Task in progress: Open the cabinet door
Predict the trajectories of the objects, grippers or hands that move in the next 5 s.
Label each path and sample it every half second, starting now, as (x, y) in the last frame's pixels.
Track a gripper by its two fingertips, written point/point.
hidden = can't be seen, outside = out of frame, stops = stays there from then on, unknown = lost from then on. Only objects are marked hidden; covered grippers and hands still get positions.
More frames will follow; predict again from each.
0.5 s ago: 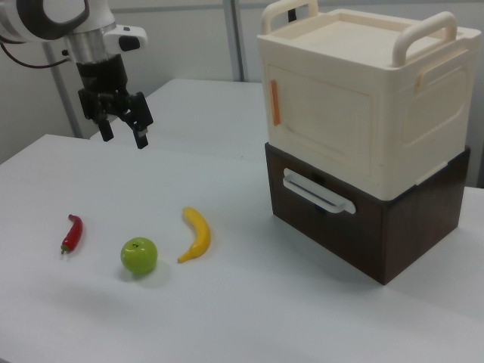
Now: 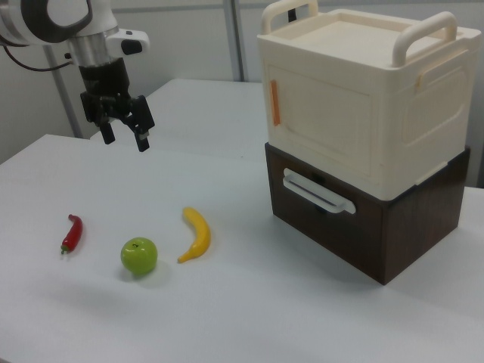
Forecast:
gripper: (144, 149)/(113, 143) (178, 132)/(148, 124) (241, 126)/(212, 118) (274, 120)/(246, 111) (284, 109)/(262, 100) (284, 107)/(266, 100) (282, 108)/(265, 102) (278, 106)/(270, 103) (278, 106)/(274, 105) (277, 107)/(272, 105) (270, 110)/(265, 108)

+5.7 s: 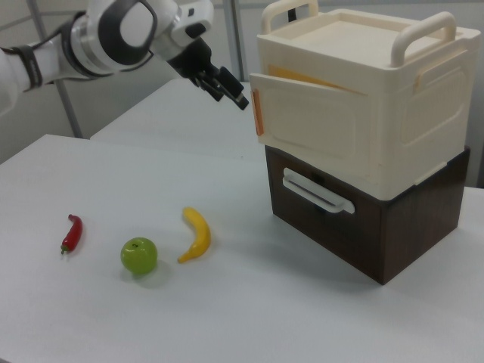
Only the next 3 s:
cream cabinet door with copper handle: (310, 122) (309, 123) (308, 124) (304, 126) (298, 133) (294, 143) (297, 155)
gripper: (246, 106)/(223, 98) (239, 70)/(215, 63) (263, 63)/(237, 55) (268, 78)/(243, 69) (262, 93)/(235, 86) (251, 108)/(220, 102) (213, 125)/(181, 119)

